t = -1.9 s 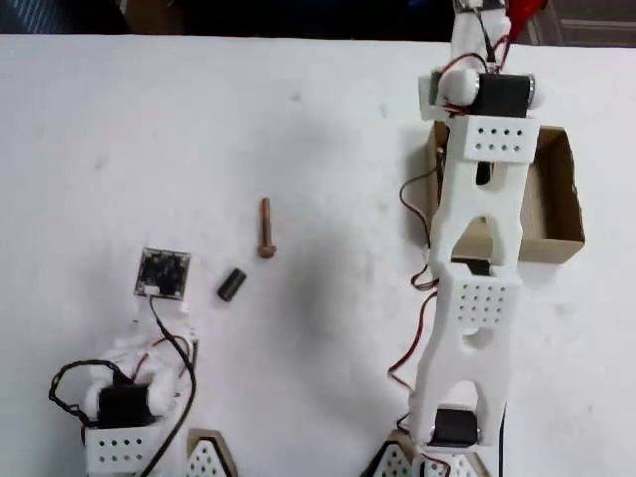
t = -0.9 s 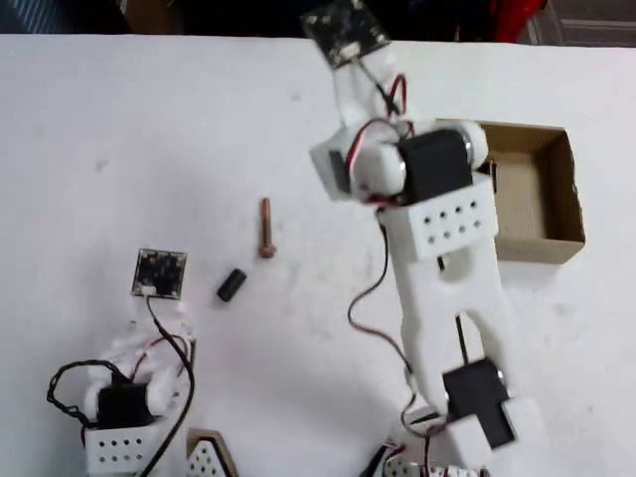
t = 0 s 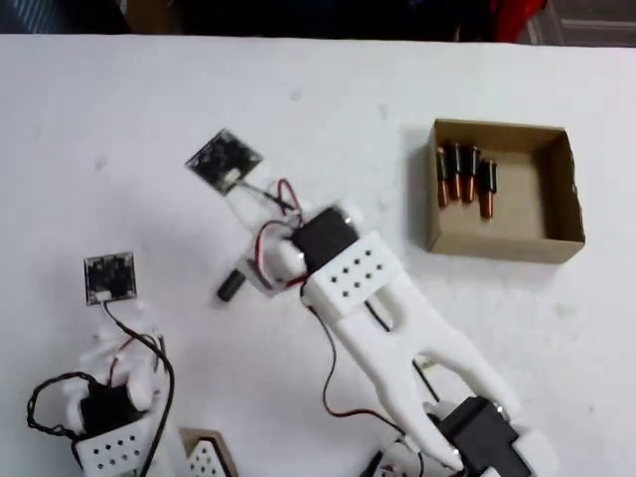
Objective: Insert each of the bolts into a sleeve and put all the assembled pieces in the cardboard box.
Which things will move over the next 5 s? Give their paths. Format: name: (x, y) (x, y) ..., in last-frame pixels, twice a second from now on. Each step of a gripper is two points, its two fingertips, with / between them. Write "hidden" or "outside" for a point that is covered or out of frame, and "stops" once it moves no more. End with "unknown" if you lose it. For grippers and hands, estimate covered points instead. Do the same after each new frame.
right gripper: (259, 230)/(274, 216) (242, 249)/(257, 234) (238, 268)/(253, 251) (235, 282)/(249, 263) (229, 293)/(242, 272) (226, 298)/(240, 274) (226, 301)/(239, 277) (235, 300)/(248, 276) (248, 289)/(262, 266) (236, 291)/(249, 267) (230, 293)/(241, 268)

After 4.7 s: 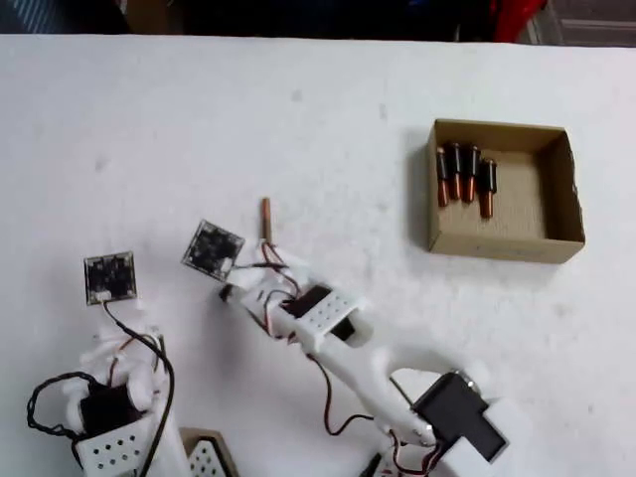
right gripper: (232, 291)/(244, 267) (229, 293)/(239, 268) (226, 296)/(234, 269) (225, 298)/(229, 270) (229, 301)/(226, 274) (233, 303)/(224, 276) (232, 301)/(224, 277) (232, 297)/(226, 279) (245, 291)/(242, 276) (276, 283)/(278, 268) (323, 250)/(333, 238)

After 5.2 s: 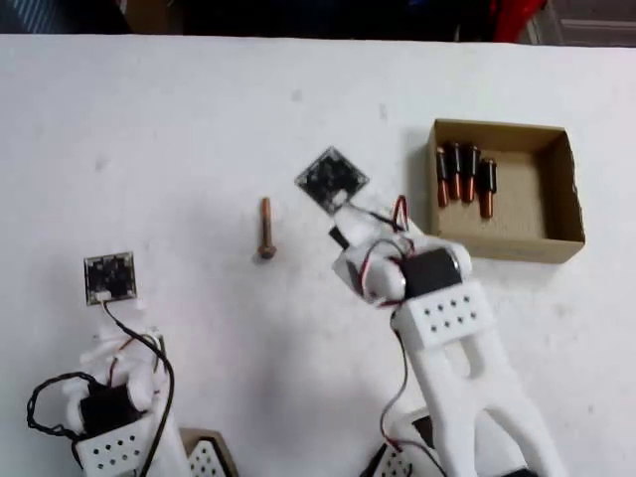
right gripper: (336, 235)/(348, 224) (339, 265)/(351, 256) (335, 292)/(347, 282) (331, 293)/(342, 283) (330, 294)/(340, 283) (330, 293)/(339, 282) (332, 284)/(342, 273) (349, 258)/(359, 246) (366, 269)/(379, 259) (400, 277)/(419, 269) (396, 268)/(414, 261)

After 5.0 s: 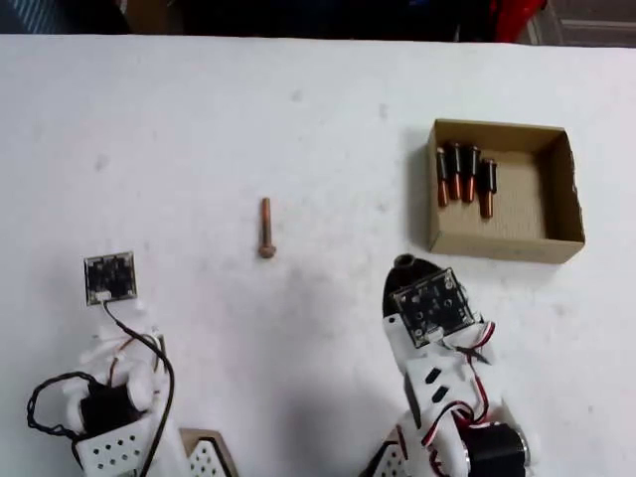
black sleeve: (404, 263) (407, 268) (419, 269) stops
left gripper: (121, 328)/(133, 326) (123, 327)/(135, 325) (133, 318)/(145, 318) (142, 302)/(154, 304) (150, 290)/(162, 293) (158, 278)/(171, 281) (188, 254)/(204, 258) (218, 231)/(238, 235) (247, 207)/(271, 212) (253, 222)/(276, 228) (257, 233)/(277, 241)
right gripper: (396, 268)/(414, 261) (398, 273)/(417, 269) (409, 272)/(428, 271) stops

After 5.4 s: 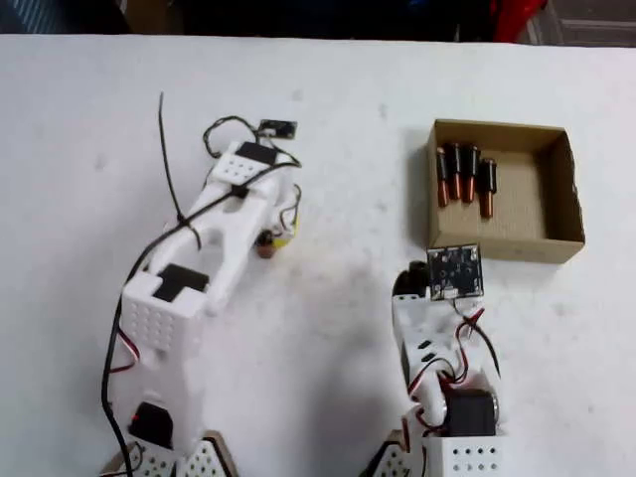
copper bolt: (266, 230) (242, 213) (221, 200) (208, 217) (203, 247) hidden hidden hidden hidden (226, 298) (226, 298)
left gripper: (259, 236)/(272, 241) (231, 222)/(243, 227) (207, 210)/(219, 216) (193, 224)/(204, 233) (189, 261)/(198, 271) (193, 276)/(200, 288) (198, 288)/(201, 301) (201, 292)/(204, 305) (202, 297)/(206, 311) (198, 291)/(204, 310) (190, 282)/(201, 302)

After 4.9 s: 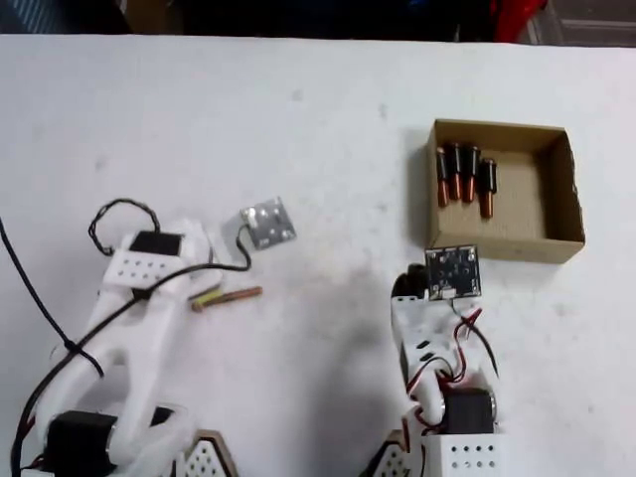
copper bolt: (226, 298) (226, 298) (226, 298) (226, 293) (226, 287) (226, 283) (230, 264) stops
left gripper: (190, 280)/(201, 301) (191, 287)/(203, 306) (192, 295)/(205, 311) (196, 292)/(206, 307) (199, 287)/(206, 300) (197, 278)/(206, 291) (196, 251)/(208, 263) (199, 250)/(213, 258) (202, 248)/(218, 252) (203, 265)/(224, 264) (207, 260)/(258, 250)

